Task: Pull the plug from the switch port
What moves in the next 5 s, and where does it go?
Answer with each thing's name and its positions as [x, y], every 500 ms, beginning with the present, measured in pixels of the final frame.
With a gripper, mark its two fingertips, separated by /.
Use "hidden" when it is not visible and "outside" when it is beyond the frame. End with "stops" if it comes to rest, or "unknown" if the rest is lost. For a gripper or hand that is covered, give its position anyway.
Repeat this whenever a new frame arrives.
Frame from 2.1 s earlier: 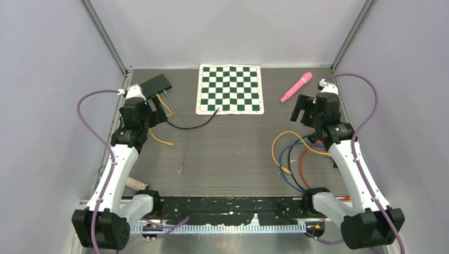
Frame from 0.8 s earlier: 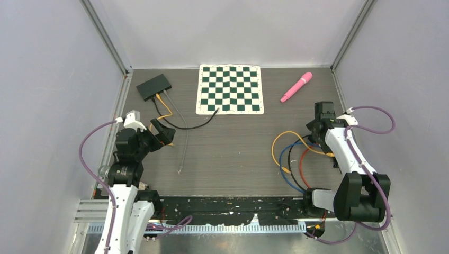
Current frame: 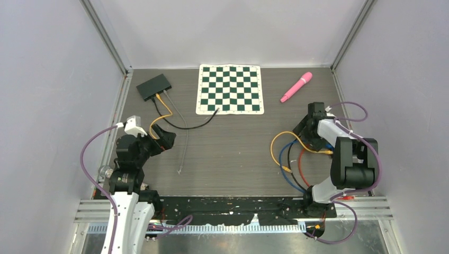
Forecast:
black network switch with blue ports: hidden hidden [308, 133] [308, 133] [304, 131] [292, 129] [280, 129] [274, 130] [275, 130] [276, 131] [280, 133]
yellow ethernet cable: [294, 149] [285, 154] [276, 159] [272, 161] [271, 161] [265, 161] [258, 162] [255, 163] stops
blue ethernet cable: [297, 163] [290, 166] [283, 168] [281, 168] [279, 168] [275, 167] [271, 168] [269, 169] [270, 170] stops
red ethernet cable: [316, 172] [308, 170] [301, 168] [298, 168] [296, 167] [292, 166] stops
black ethernet cable: [303, 163] [295, 162] [287, 162] [284, 162] [283, 162] [278, 162] [273, 164] [272, 166] stops
black power adapter with thin cord: hidden hidden [287, 135] [287, 135] [285, 134] [276, 136] [266, 138] [261, 140] [262, 140] [263, 142] [265, 142]
robot's left gripper: [158, 140]/[174, 133] [156, 140]/[173, 134] [155, 141]/[172, 135] [154, 142]/[172, 136] [155, 141]/[173, 136] [181, 137]/[196, 138] [226, 111]/[241, 114] [252, 111]/[266, 111] [256, 122]/[268, 120] [264, 126]/[272, 123] [269, 123]/[274, 121]
robot's right gripper: [297, 136]/[312, 148] [271, 142]/[288, 144] [272, 140]/[293, 140] [318, 123]/[335, 136] [306, 125]/[321, 138] [289, 123]/[303, 132] [270, 124]/[285, 128] [286, 121]/[299, 131] [285, 123]/[295, 134] [281, 122]/[289, 131] [277, 122]/[284, 130]

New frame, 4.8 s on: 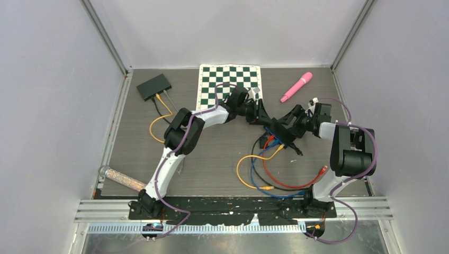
black network switch with blue ports: [280, 133] [280, 134] [281, 136] [282, 136] [284, 129] [274, 127] [261, 126] [258, 122] [252, 125] [247, 119] [246, 121]
yellow ethernet cable: [256, 166] [255, 167] [256, 168] [256, 168] [257, 167] [252, 166] [247, 165] [245, 163] [243, 164] stops
blue ethernet cable: [272, 173] [271, 173] [271, 174] [271, 174] [271, 172] [268, 172] [264, 173] [262, 171] [259, 172] [256, 169] [256, 168]
red ethernet cable: [290, 168] [290, 169] [290, 171] [290, 171] [290, 168] [285, 166] [278, 165] [276, 162] [271, 160] [269, 156] [269, 157]
black ethernet cable: [273, 168] [273, 169] [273, 170] [273, 170] [273, 168] [269, 168] [263, 167] [260, 164] [258, 164] [255, 161] [254, 161]
robot's left gripper: [267, 124]/[273, 122] [268, 126]/[274, 123] [270, 128]/[276, 125] [272, 130]/[275, 128] [270, 127]/[272, 125] [262, 117]/[264, 116] [250, 119]/[252, 118] [245, 114]/[248, 113] [237, 119]/[240, 117] [233, 114]/[235, 113] [231, 116]/[234, 115]
robot's right gripper: [277, 122]/[285, 130] [275, 123]/[282, 129] [275, 123]/[280, 129] [275, 124]/[279, 129] [290, 114]/[299, 124] [297, 122]/[305, 131] [293, 126]/[300, 133] [272, 151]/[281, 155] [260, 149]/[275, 152] [256, 143]/[271, 147] [259, 142]/[270, 143]

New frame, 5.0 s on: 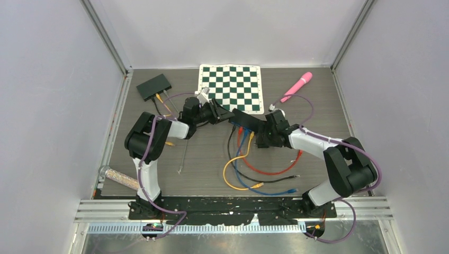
black network switch with blue ports: [246, 120] [249, 127] [248, 132] [249, 133] [249, 133] [248, 133] [248, 132] [245, 132] [244, 131] [246, 129] [249, 126]
yellow ethernet cable: [241, 161] [243, 164] [244, 168] stops
blue ethernet cable: [256, 168] [259, 173] [264, 177] stops
red ethernet cable: [269, 156] [272, 161] [276, 164] [279, 164] [278, 164] [277, 162] [277, 162] [275, 162] stops
black ethernet cable: [254, 161] [259, 166] [264, 171] [268, 172] [268, 172] [267, 171] stops
black power adapter with thin cord: [262, 142] [282, 143] [292, 142] [292, 142] [295, 142] [298, 141] [301, 138] [304, 135] [303, 135] [298, 136] [293, 138]
robot's left gripper: [232, 116]/[234, 114] [236, 125]/[238, 123] [235, 131]/[237, 128] [234, 132]/[236, 129] [233, 132]/[235, 129] [233, 131]/[235, 128] [233, 131]/[235, 128] [230, 130]/[232, 128] stops
robot's right gripper: [258, 142]/[270, 143] [280, 144]/[291, 145] [291, 139]/[305, 142] [283, 137]/[300, 142] [287, 141]/[299, 149] [297, 141]/[309, 148] [298, 140]/[304, 144] [309, 130]/[316, 134] [294, 137]/[301, 140] [289, 142]/[296, 144] [291, 138]/[299, 140]

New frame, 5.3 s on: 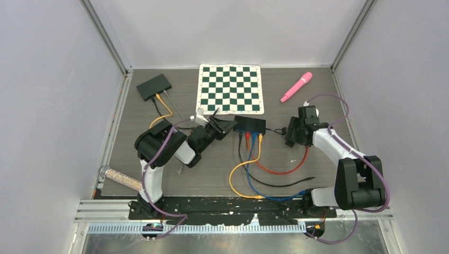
black power adapter with thin cord: [290, 139] [290, 138] [294, 140] [298, 140] [300, 132] stops
robot's left gripper: [234, 123]/[236, 121] [235, 123]/[237, 120] [233, 113]/[235, 111] [229, 125]/[230, 122] [226, 123]/[233, 118] [214, 121]/[229, 120] [201, 122]/[219, 122] [183, 125]/[202, 125] [203, 119]/[221, 122] [223, 114]/[239, 117] [228, 120]/[242, 122]
robot's right gripper: [287, 139]/[300, 143] [287, 139]/[293, 141] [278, 151]/[285, 153] [296, 142]/[304, 145] [300, 128]/[307, 132] [290, 126]/[301, 132] [265, 148]/[276, 151] [265, 139]/[277, 142] [259, 132]/[271, 137] [259, 118]/[270, 122] [258, 119]/[269, 123]

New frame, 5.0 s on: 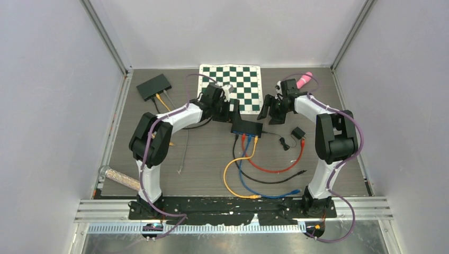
yellow ethernet cable: [241, 167] [242, 168] [243, 168] [244, 169] [245, 170] [246, 171] [246, 171] [249, 171] [255, 174] stops
blue ethernet cable: [260, 174] [261, 174] [262, 175] [264, 176] [268, 177] stops
black ethernet cable: [261, 165] [263, 166] [264, 167] [267, 168] [271, 169] stops
robot's left gripper: [228, 120]/[242, 122] [234, 131]/[246, 133] [233, 124]/[246, 127] [235, 133]/[243, 134] [229, 136]/[242, 139] [219, 156]/[231, 163] [228, 175]/[237, 181] [234, 177]/[234, 178] [244, 181]/[245, 181] [225, 176]/[240, 184] [227, 104]/[243, 120]
robot's right gripper: [258, 119]/[268, 123] [259, 127]/[269, 130] [260, 125]/[267, 128] [260, 130]/[264, 131] [266, 125]/[279, 126] [265, 134]/[279, 138] [265, 141]/[278, 146] [268, 141]/[281, 145] [273, 141]/[288, 144] [274, 142]/[286, 145] [275, 136]/[288, 143]

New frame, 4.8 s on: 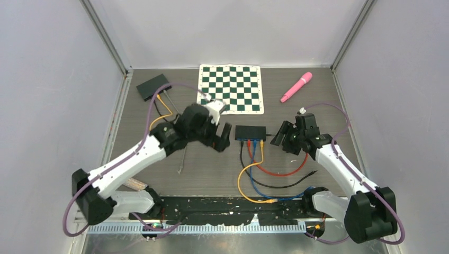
robot's left gripper: [212, 134]/[230, 145] [236, 108]/[245, 126] [248, 114]/[250, 133] [251, 115]/[252, 134] [247, 123]/[247, 140] [246, 125]/[248, 141] [246, 129]/[247, 141] [244, 130]/[247, 148] [232, 103]/[243, 121] [214, 103]/[232, 110] [206, 113]/[223, 116]
robot's right gripper: [272, 142]/[283, 148] [280, 134]/[297, 143] [283, 138]/[299, 148] [278, 138]/[292, 147] [276, 138]/[290, 147] [275, 139]/[290, 148] [274, 140]/[288, 150] [273, 139]/[284, 151] [291, 121]/[304, 134] [284, 123]/[295, 135] [282, 126]/[292, 140]

